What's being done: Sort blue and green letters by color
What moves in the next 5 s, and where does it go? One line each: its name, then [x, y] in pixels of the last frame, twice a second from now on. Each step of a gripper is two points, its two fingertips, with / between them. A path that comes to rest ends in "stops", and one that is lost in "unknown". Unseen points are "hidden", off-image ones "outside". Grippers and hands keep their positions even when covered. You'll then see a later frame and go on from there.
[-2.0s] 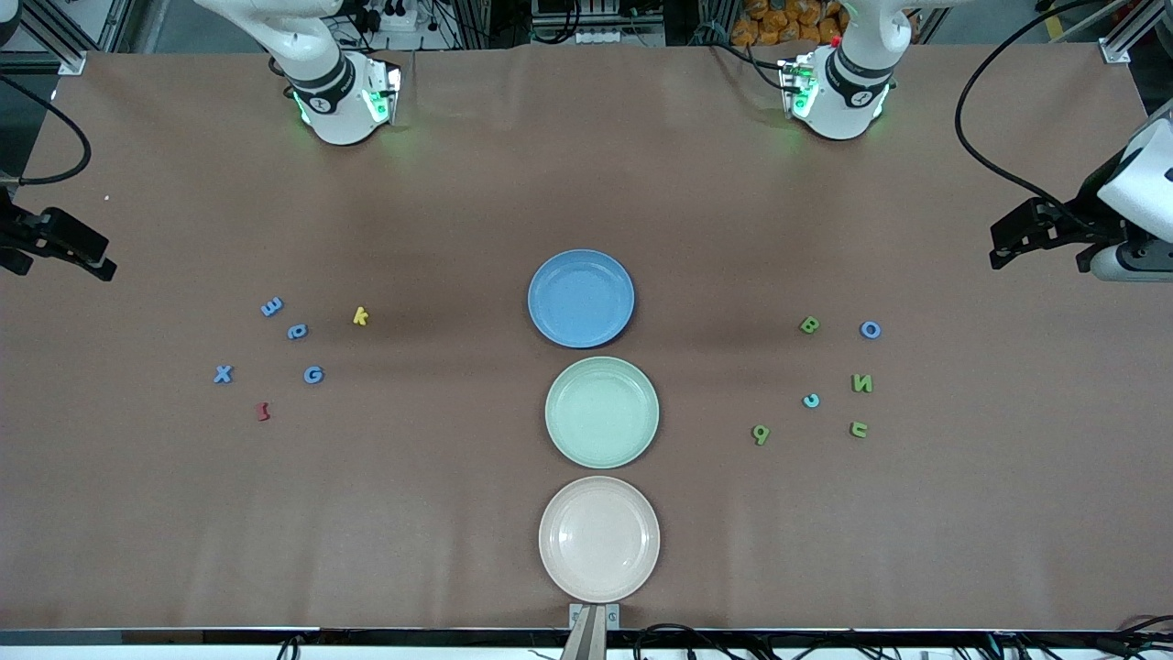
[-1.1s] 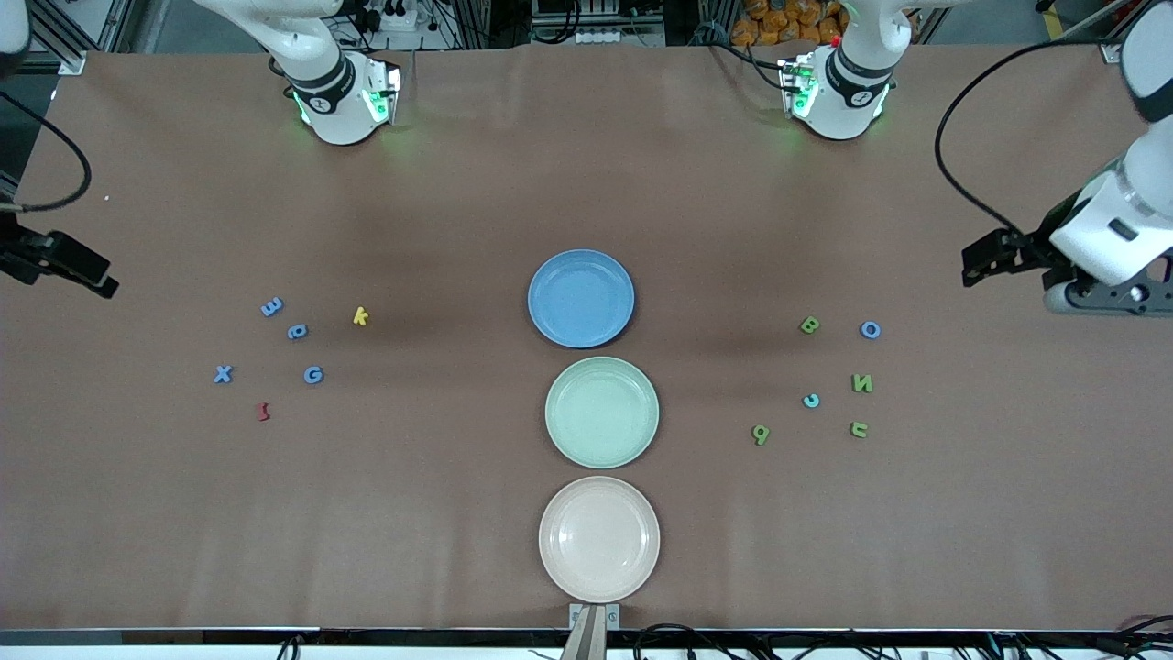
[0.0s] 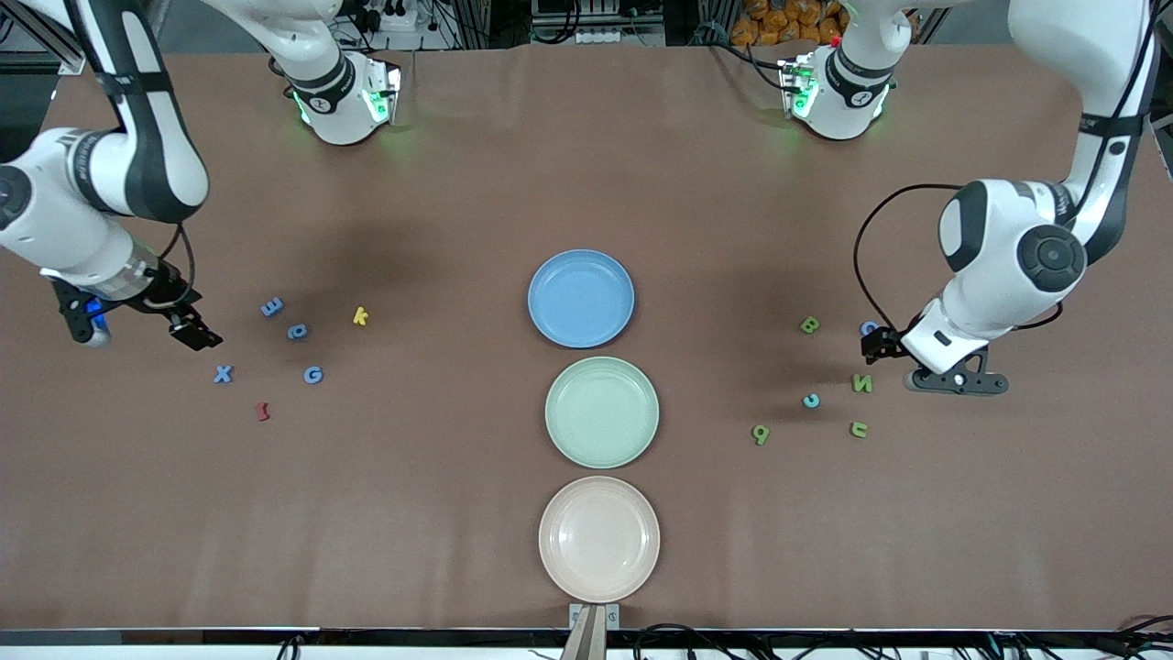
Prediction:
blue letter E: [271, 306] [271, 306] [271, 306] [271, 306] [271, 306] [271, 306] [270, 308] [263, 318] [326, 320] [428, 306] [478, 295]
robot's left gripper: [870, 361]/[924, 365] [852, 379]/[901, 382] [842, 382]/[886, 385] [840, 382]/[882, 384] [842, 382]/[877, 384] [852, 385]/[869, 386] [852, 396]/[870, 397] [800, 398]/[817, 402] [722, 393]/[739, 398] [649, 390]/[666, 394] [610, 396]/[626, 400]
robot's right gripper: [195, 301]/[215, 341] [227, 300]/[243, 338] [248, 297]/[265, 334] [260, 287]/[276, 323] [264, 285]/[281, 317] [266, 292]/[278, 312] [269, 300]/[275, 309] [255, 310]/[264, 318] [318, 321]/[330, 325] [418, 299]/[433, 299] [509, 293]/[523, 290]

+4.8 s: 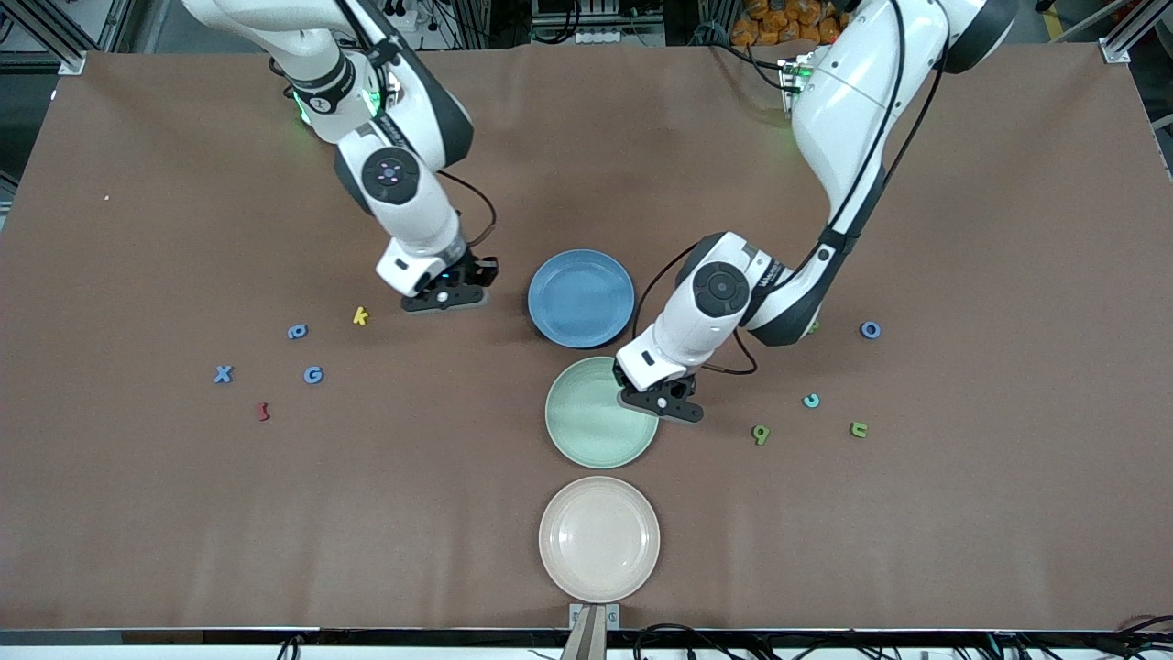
blue letter E: [478, 295] hidden hidden [572, 277] stops
robot's left gripper: [627, 393]/[644, 398] [601, 395]/[625, 400] [608, 414]/[657, 425] [678, 435]/[725, 458] [722, 434]/[762, 468] [736, 427]/[772, 458] [745, 430]/[776, 455] [751, 434]/[768, 448] [753, 432]/[764, 441] [705, 427]/[718, 435] [634, 407]/[648, 413]
robot's right gripper: [464, 294]/[478, 292] [546, 286]/[559, 284] [560, 270]/[590, 268] [491, 278]/[541, 283] [382, 314]/[432, 328] [269, 349]/[322, 354] [172, 365]/[225, 366] [156, 362]/[205, 364] [191, 367]/[236, 369] [201, 372]/[232, 374] [211, 376]/[226, 377]

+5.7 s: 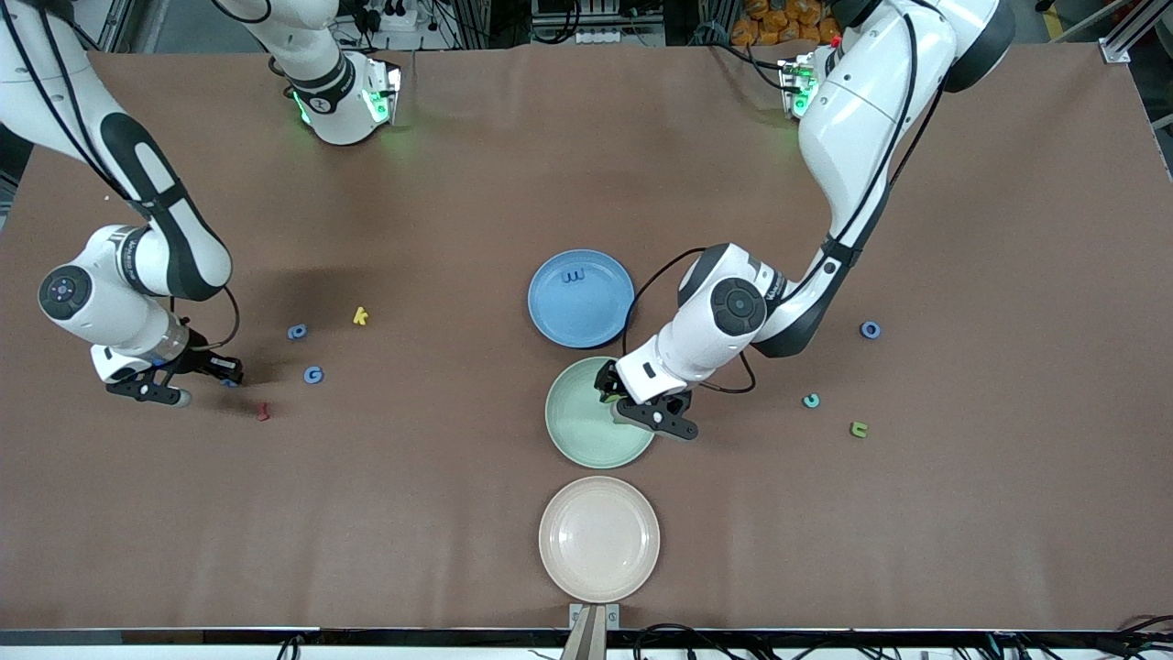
blue letter X: [229, 381] [328, 356] [427, 331] [523, 306] [580, 285] stops
robot's left gripper: [602, 398]/[643, 413] [655, 405]/[705, 422] [749, 407]/[801, 419] [814, 410]/[867, 419] [854, 420]/[905, 433] [841, 426]/[888, 442] [838, 429]/[880, 443] [841, 428]/[882, 441] [845, 426]/[878, 437] [856, 428]/[870, 432] [826, 430]/[840, 436]
robot's right gripper: [224, 376]/[238, 378] [290, 371]/[303, 375] [407, 347]/[420, 352] [513, 301]/[527, 304] [564, 279]/[581, 282] [520, 281]/[563, 298] [415, 322]/[457, 345] [319, 335]/[361, 356] [281, 361]/[320, 382] [291, 370]/[329, 391] [294, 372]/[323, 386]

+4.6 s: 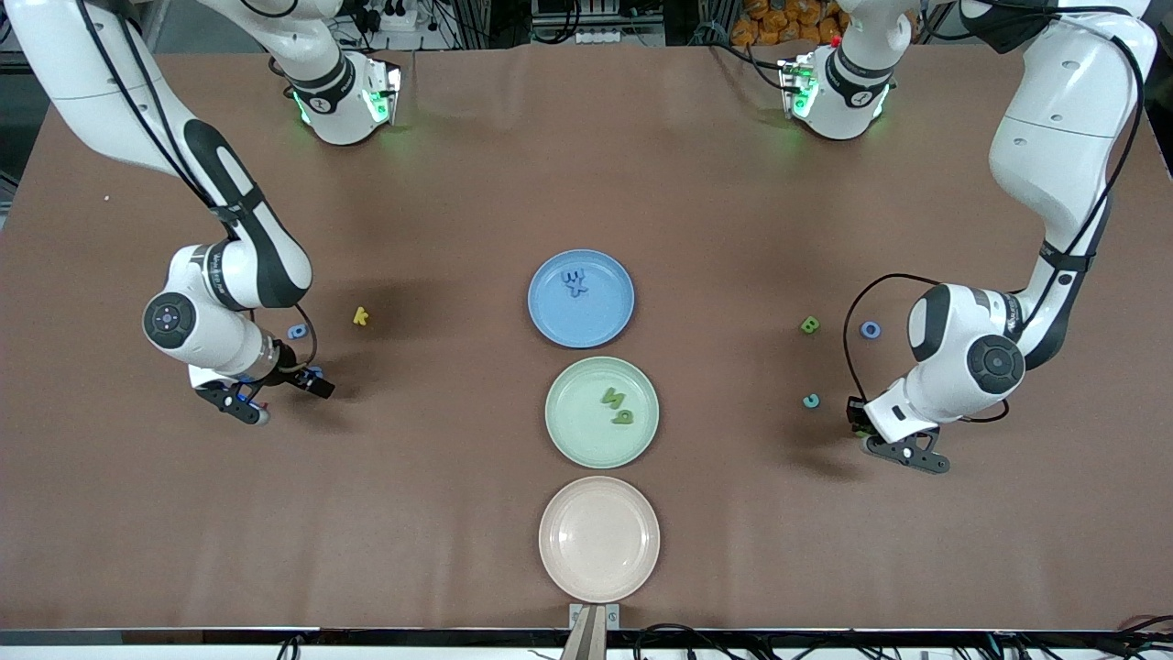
blue letter G: [313, 374] [313, 374] [313, 374] [337, 370] [398, 355] [489, 317] [564, 286] [582, 295] [600, 304] stops
green letter U: [861, 431] hidden hidden hidden hidden hidden [614, 389] stops
robot's left gripper: [856, 428]/[870, 432] [818, 431]/[831, 437] [734, 420]/[748, 427] [644, 388]/[658, 392] [607, 386]/[624, 390] [599, 395]/[648, 405] [652, 418]/[706, 423] [723, 393]/[781, 400] [772, 354]/[830, 360] [800, 334]/[852, 344] [806, 325]/[855, 339]
robot's right gripper: [291, 370]/[328, 390] [296, 373]/[320, 385] [300, 376]/[315, 383] [305, 374]/[319, 382] [387, 357]/[401, 366] [475, 315]/[489, 324] [549, 280]/[564, 288] [544, 274]/[576, 295] [464, 288]/[505, 314] [353, 322]/[394, 346] [277, 332]/[317, 353]

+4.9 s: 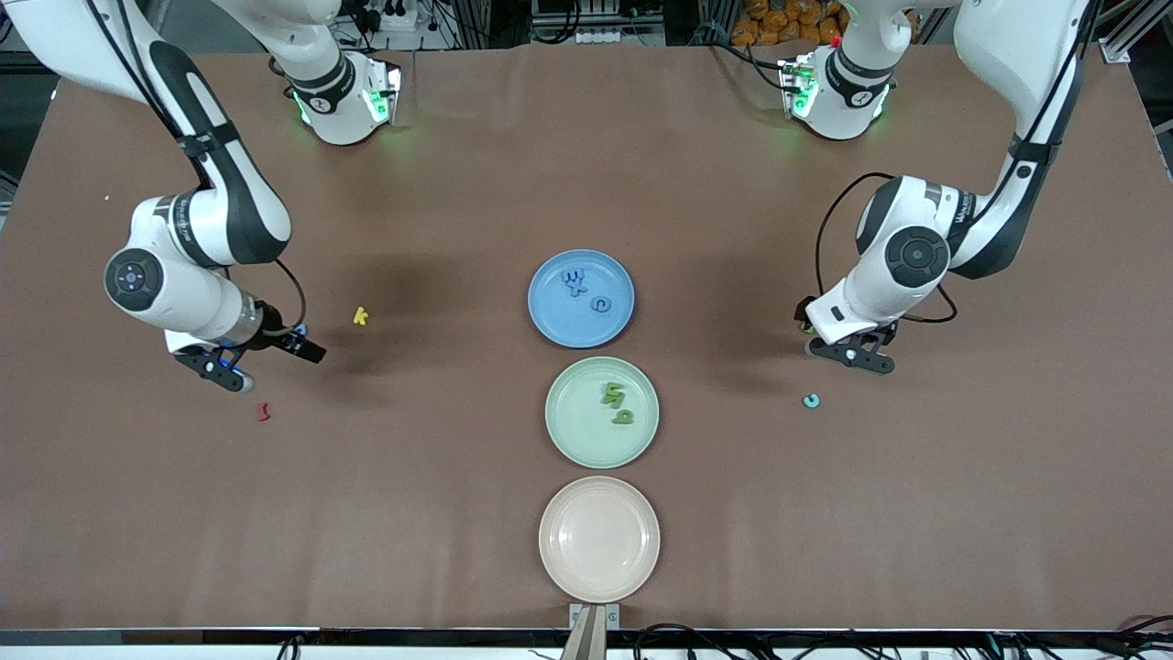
green letter B: [808, 325] hidden hidden hidden hidden hidden hidden [816, 365] [797, 373] [736, 380] [669, 385]
robot's left gripper: [808, 327]/[858, 340] [806, 313]/[850, 337] [802, 310]/[842, 337] [810, 309]/[846, 335] [806, 311]/[839, 335] [801, 314]/[830, 336] [809, 325]/[821, 334] [812, 344]/[824, 353] [791, 368]/[804, 376] [732, 374]/[747, 380] [659, 378]/[674, 383]
robot's right gripper: [282, 332]/[322, 354] [269, 318]/[306, 339] [271, 322]/[307, 342] [273, 322]/[308, 340] [274, 324]/[302, 338] [277, 327]/[299, 338] [277, 328]/[298, 338] [280, 329]/[297, 337] [284, 330]/[296, 337] [282, 326]/[295, 332] [347, 328]/[360, 334]

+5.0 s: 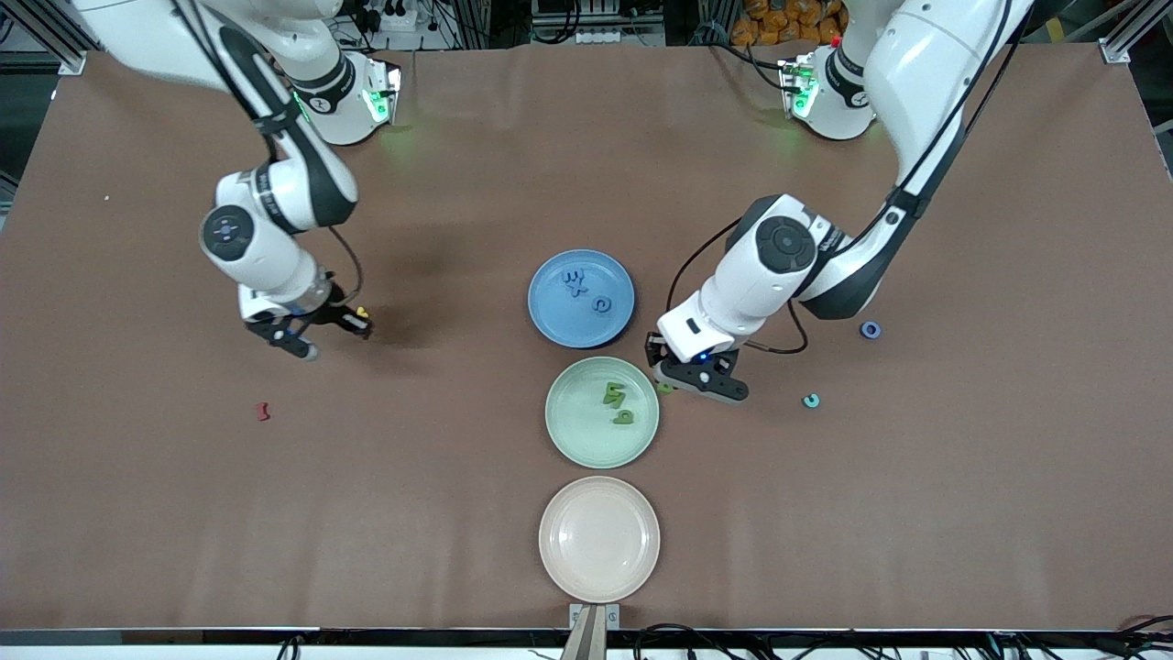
green letter B: [665, 385] [645, 386] [624, 379] [606, 386] [603, 396] [600, 406] stops
robot's left gripper: [657, 378]/[672, 383] [632, 378]/[647, 383] [615, 369]/[630, 376] [600, 383]/[615, 389] [594, 391]/[611, 399] [579, 384]/[625, 404] [585, 393]/[632, 414] [627, 399]/[680, 417] [723, 380]/[788, 390] [835, 345]/[907, 341] [938, 282]/[1017, 269]
robot's right gripper: [354, 327]/[367, 334] [458, 300]/[472, 307] [540, 288]/[554, 295] [550, 279]/[579, 293] [507, 288]/[547, 308] [369, 321]/[413, 338] [258, 344]/[305, 360] [156, 362]/[215, 377] [45, 321]/[122, 332] [48, 264]/[125, 276] [42, 266]/[120, 278]

